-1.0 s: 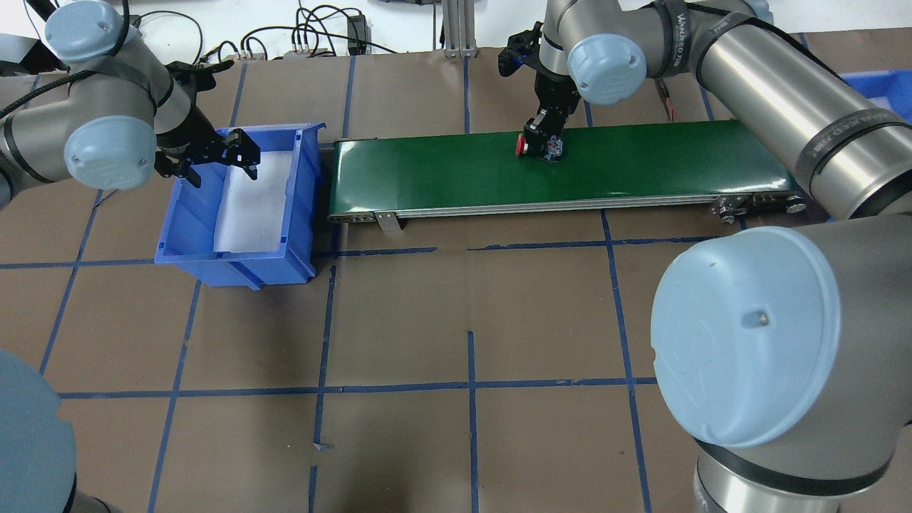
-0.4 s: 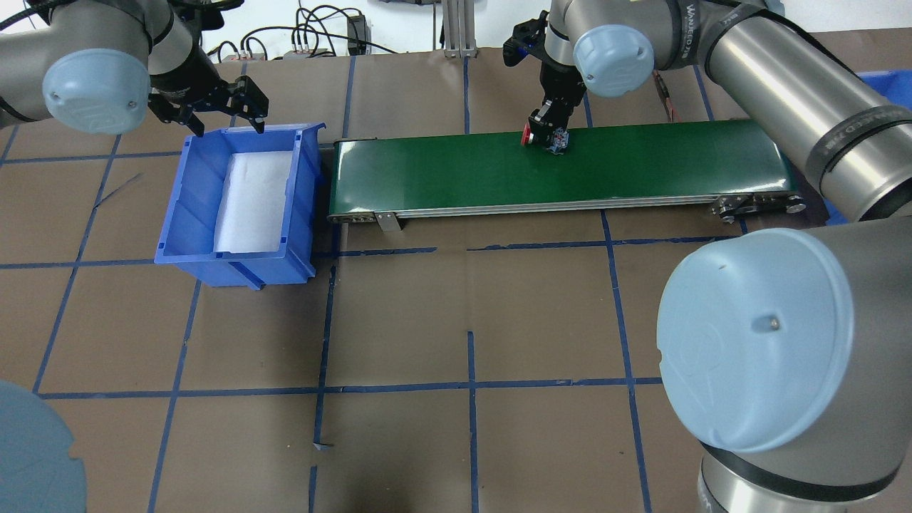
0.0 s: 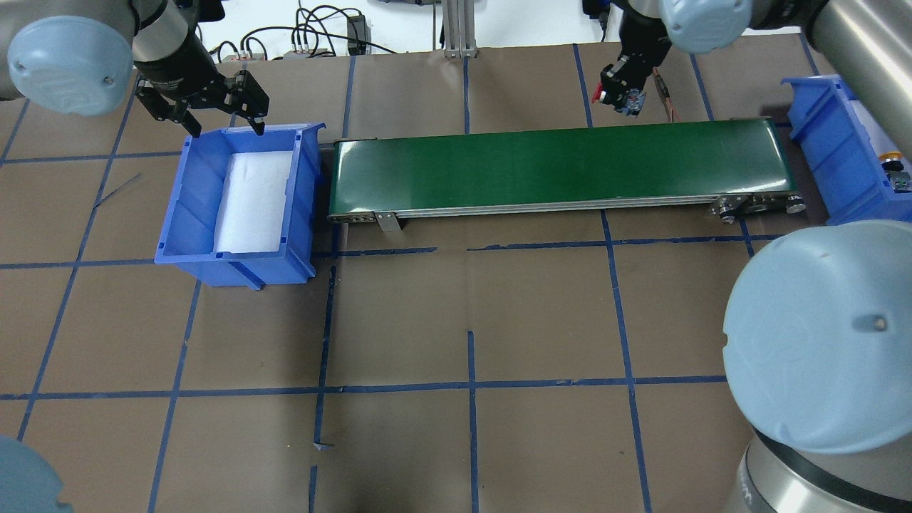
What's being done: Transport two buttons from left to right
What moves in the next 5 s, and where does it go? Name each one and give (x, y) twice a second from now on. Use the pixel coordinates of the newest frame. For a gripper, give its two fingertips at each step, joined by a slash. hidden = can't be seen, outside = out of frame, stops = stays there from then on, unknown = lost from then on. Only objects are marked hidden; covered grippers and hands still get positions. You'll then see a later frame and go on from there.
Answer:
red-capped push button: (620, 98) (746, 76) (861, 77) (904, 81) (900, 90) (881, 106) (871, 121) stops
robot's left gripper: (203, 133)/(261, 131) (200, 143)/(259, 140) (199, 142)/(259, 139) (201, 141)/(261, 138) (200, 140)/(261, 138) (196, 142)/(256, 141) (193, 141)/(254, 140) (208, 128)/(270, 127) (218, 114)/(284, 114) stops
robot's right gripper: (616, 107)/(633, 94) (749, 81)/(771, 71) (861, 86)/(889, 77) outside (903, 101)/outside (884, 114)/(908, 110) (863, 127)/(886, 124) (859, 132)/(881, 129) (859, 133)/(883, 129) (860, 128)/(892, 123) (882, 82)/outside

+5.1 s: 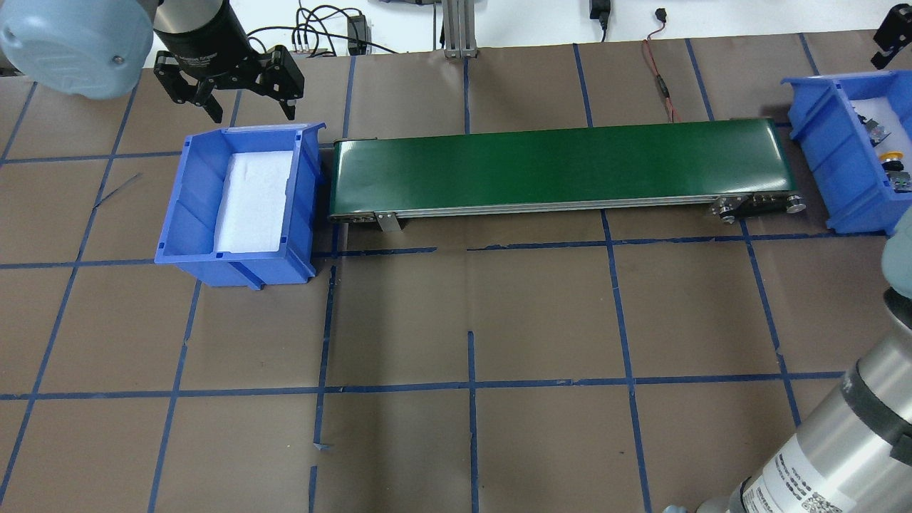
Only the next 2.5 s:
robot's right gripper: (877, 66)/outside (782, 27)/(828, 11) (697, 63)/(756, 40) (688, 142)/(752, 116) (674, 152)/(737, 123) (669, 155)/(730, 126)

